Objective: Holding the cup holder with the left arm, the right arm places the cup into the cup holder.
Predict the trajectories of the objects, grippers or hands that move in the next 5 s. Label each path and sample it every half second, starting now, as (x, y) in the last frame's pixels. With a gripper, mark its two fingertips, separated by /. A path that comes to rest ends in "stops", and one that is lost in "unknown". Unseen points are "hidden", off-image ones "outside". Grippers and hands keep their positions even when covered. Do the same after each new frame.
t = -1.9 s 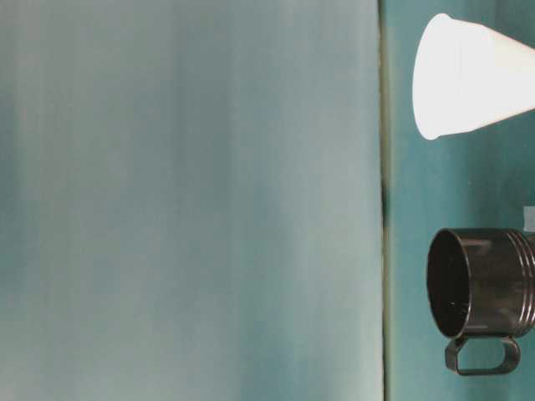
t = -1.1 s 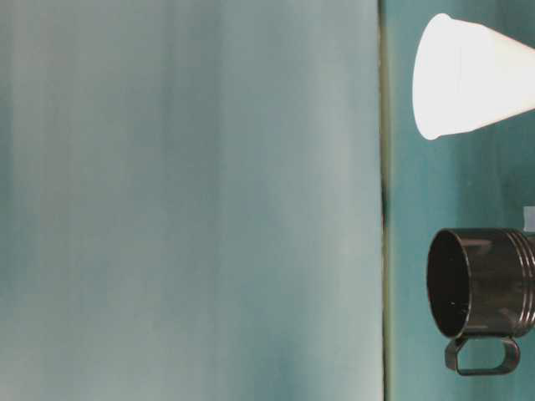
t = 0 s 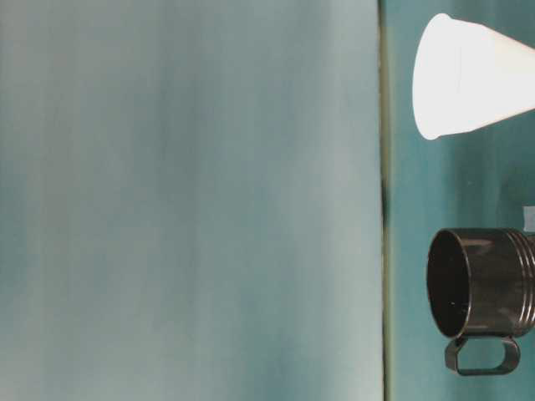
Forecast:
left gripper: outside (332, 399)/(326, 397) (356, 391)/(350, 385) (380, 382)/(374, 372) (417, 375)/(402, 362) (463, 369)/(432, 353) (509, 362)/(463, 345) (532, 358)/(482, 343) (533, 356)/(490, 341) (533, 354)/(493, 341) (533, 354)/(494, 341)
right gripper: outside (320, 24)/(318, 21) (344, 45)/(341, 42) (367, 67)/(365, 63) (391, 76)/(388, 73) (414, 77)/(411, 74) (438, 78)/(434, 74) (463, 80)/(459, 76) (481, 84)/(476, 80) (494, 89)/(487, 84) (498, 89)/(491, 84)

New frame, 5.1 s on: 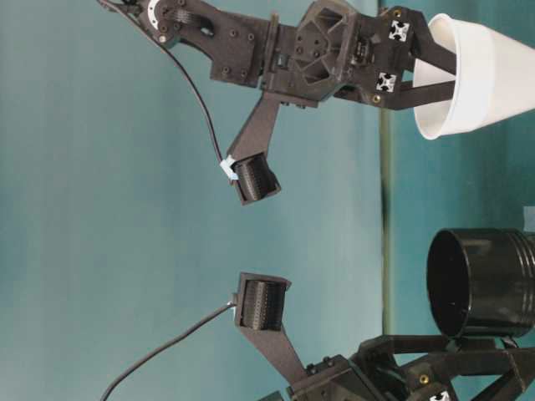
white paper cup: (475, 77) (475, 77) (476, 66) (475, 66) (474, 62) (453, 56) (411, 54) (316, 73) (225, 99) (219, 136) (277, 145)
black cup holder with handle: (487, 289) (487, 289) (484, 290) (487, 289) (483, 277) (465, 258) (439, 240) (412, 221) (385, 202) (372, 179) (367, 169)
left gripper: (533, 354)/(494, 341) (533, 354)/(498, 342) (532, 350)/(511, 343) (533, 348)/(519, 343) (524, 341)/(509, 335) (499, 319)/(483, 314) (471, 298)/(457, 294) (447, 276)/(435, 273) (424, 254)/(413, 252) (411, 229)/(400, 229) (403, 219)/(392, 219)
right gripper: (498, 89)/(491, 84) (501, 86)/(493, 82) (499, 68)/(492, 69) (496, 65)/(489, 66) (490, 59)/(484, 60) (465, 52)/(460, 52) (417, 48)/(413, 48) (316, 66)/(312, 64) (224, 94)/(222, 87) (217, 128)/(216, 122) (276, 137)/(273, 128)

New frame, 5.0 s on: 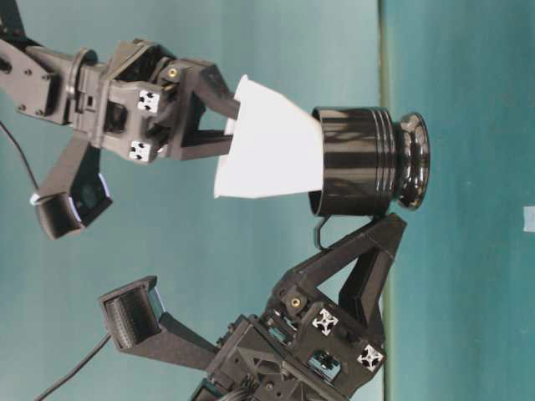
white paper cup: (280, 145) (289, 145) (300, 146) (314, 149) (338, 139) (356, 140) (391, 136) (423, 127) (437, 126) (442, 141) (447, 157)
black cup holder with handle: (367, 169) (372, 166) (374, 163) (372, 160) (382, 157) (401, 158) (439, 156) (473, 151) (488, 150) (493, 159) (497, 168)
left gripper: (403, 218)/(391, 218) (406, 218)/(394, 218) (407, 216)/(394, 216) (404, 214)/(391, 214) (405, 215)/(392, 215) (423, 215)/(410, 215) (458, 215)/(445, 214) (491, 209)/(477, 207) (511, 206)/(496, 205) (519, 216)/(505, 214) (527, 227)/(514, 224)
right gripper: (279, 138)/(276, 129) (288, 137)/(284, 127) (299, 138)/(294, 129) (315, 139)/(306, 132) (308, 149)/(296, 122) (281, 132)/(280, 116) (295, 109)/(295, 96) (330, 94)/(326, 81) (340, 89)/(334, 75) (343, 91)/(336, 77) (346, 94)/(339, 80)

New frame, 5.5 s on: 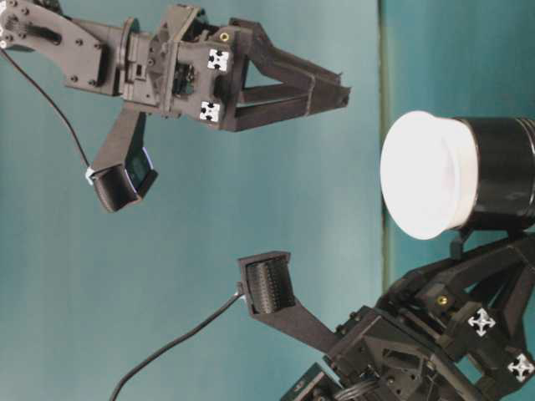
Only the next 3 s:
left gripper: (533, 238)/(522, 234) (533, 232)/(502, 232) (533, 240)/(497, 240) (525, 255)/(483, 254) (514, 269)/(468, 265) (513, 280)/(469, 275) (509, 282)/(465, 277)

